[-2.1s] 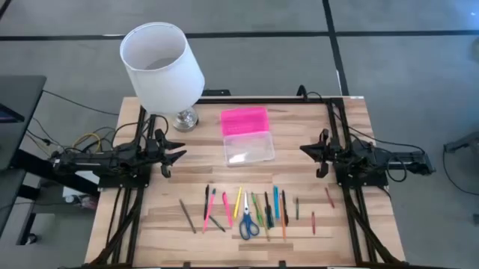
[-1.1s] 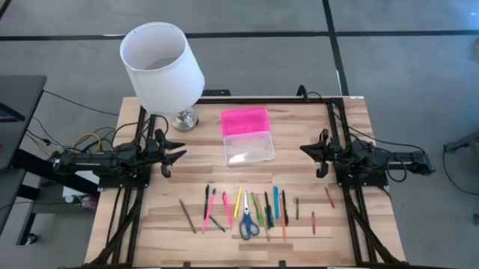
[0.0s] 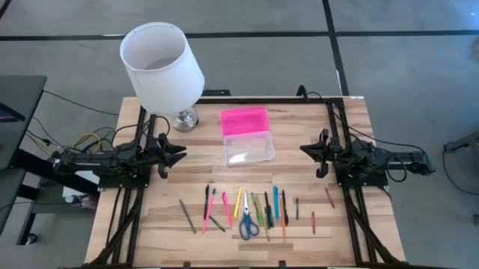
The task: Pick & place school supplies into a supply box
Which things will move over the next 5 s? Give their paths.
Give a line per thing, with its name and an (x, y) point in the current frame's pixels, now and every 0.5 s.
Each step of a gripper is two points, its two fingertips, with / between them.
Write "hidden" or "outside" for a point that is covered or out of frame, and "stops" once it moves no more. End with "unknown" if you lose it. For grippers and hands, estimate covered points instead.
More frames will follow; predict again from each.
robot's left gripper: (187, 148)/(187, 153) (186, 147)/(186, 151) (185, 143)/(186, 147) (185, 152)/(183, 156) (178, 148)/(175, 152) (174, 150)/(170, 155) (186, 154)/(182, 161) (200, 166)/(197, 172) (200, 164)/(198, 169) stops
robot's right gripper: (299, 147)/(299, 147) (299, 147)/(299, 147) (300, 146)/(300, 146) (308, 139)/(308, 139) (306, 139)/(306, 139) (288, 148)/(288, 148) (276, 152)/(276, 152) (283, 163)/(283, 163) (311, 176)/(311, 176) (323, 187)/(325, 185) (330, 197)/(335, 194)

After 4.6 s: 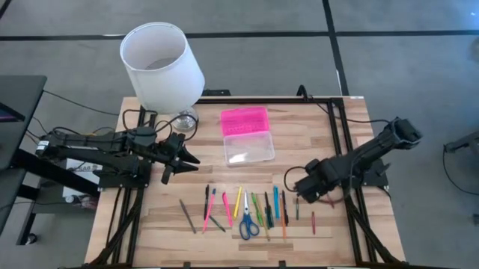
robot's right gripper: (325, 188)/(328, 186) (331, 198)/(336, 194) (329, 201)/(334, 198) (327, 202)/(332, 199) (326, 203)/(330, 200) (320, 205)/(323, 203) (317, 205)/(319, 203) (313, 205)/(315, 203) stops

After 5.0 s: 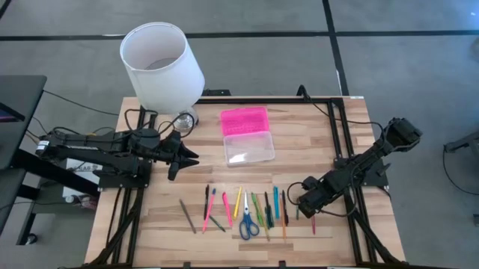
dark red crayon: hidden hidden (284, 200) (274, 170) (263, 141) (260, 147) (259, 153) stops
robot's left gripper: (199, 156)/(199, 162) (198, 154)/(199, 159) (197, 154)/(198, 159) (196, 155)/(197, 160) (196, 152)/(197, 157) (196, 152)/(197, 156) (196, 155)/(197, 159) (195, 183)/(195, 188) (185, 204)/(184, 210) (187, 212)/(183, 218) (189, 214)/(185, 219)
robot's right gripper: (315, 202)/(315, 202) (311, 201)/(311, 201) (302, 195)/(302, 195) (279, 169)/(279, 169) (262, 144)/(262, 144) (262, 145)/(262, 145) (259, 145)/(261, 142) (265, 143)/(267, 140) (278, 159)/(280, 155) (288, 172)/(290, 168) (295, 182)/(297, 178)

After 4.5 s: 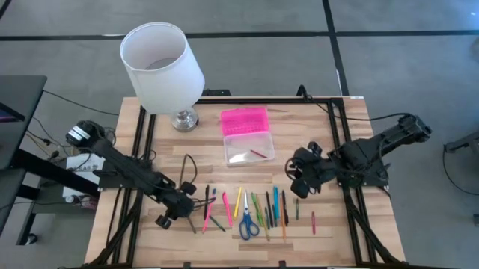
robot's right gripper: (288, 172)/(290, 168) (295, 182)/(297, 178) (298, 184)/(301, 180) (299, 183)/(301, 179) (300, 183)/(302, 178) (301, 180)/(304, 175) (308, 187)/(310, 183) (307, 182)/(310, 178) (309, 181)/(312, 177) stops

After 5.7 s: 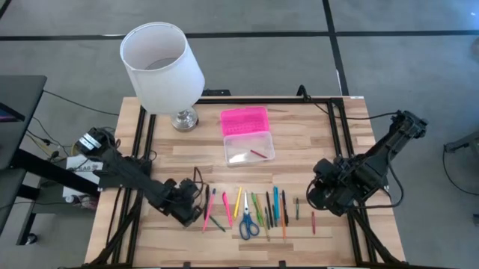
robot's left gripper: (192, 198)/(192, 198) (222, 168)/(222, 168) (243, 150)/(243, 150) (251, 143)/(251, 145) (248, 141)/(249, 146) (244, 142)/(244, 147) (234, 144)/(234, 149) (233, 145)/(232, 151) stops
robot's right gripper: (312, 181)/(315, 177) (311, 180)/(314, 176) (310, 179)/(313, 175) (309, 178)/(312, 175) (308, 181)/(312, 178) (312, 201)/(317, 200) (311, 220)/(316, 219) (313, 221)/(318, 220) (312, 222)/(317, 221) stops

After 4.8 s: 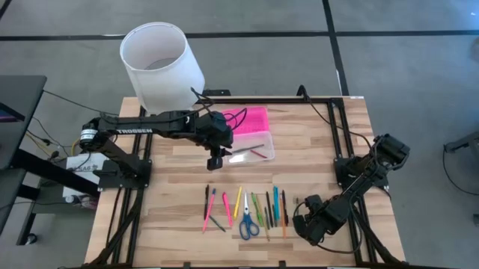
robot's left gripper: (232, 148)/(232, 154) (231, 146)/(231, 152) (229, 146)/(229, 151) (228, 144)/(228, 150) (228, 144)/(228, 150) (227, 140)/(227, 146) (222, 148)/(222, 153) (213, 139)/(213, 145) (200, 144)/(201, 150) (201, 156)/(203, 162) (198, 160)/(201, 163)
robot's right gripper: (312, 224)/(315, 224) (312, 224)/(314, 224) (313, 224)/(313, 224) (312, 224)/(312, 224) (310, 220)/(310, 220) (307, 219)/(307, 219) (296, 206)/(296, 206) (278, 178)/(278, 178) (259, 148)/(259, 148) (259, 143)/(259, 143) (259, 139)/(261, 136)

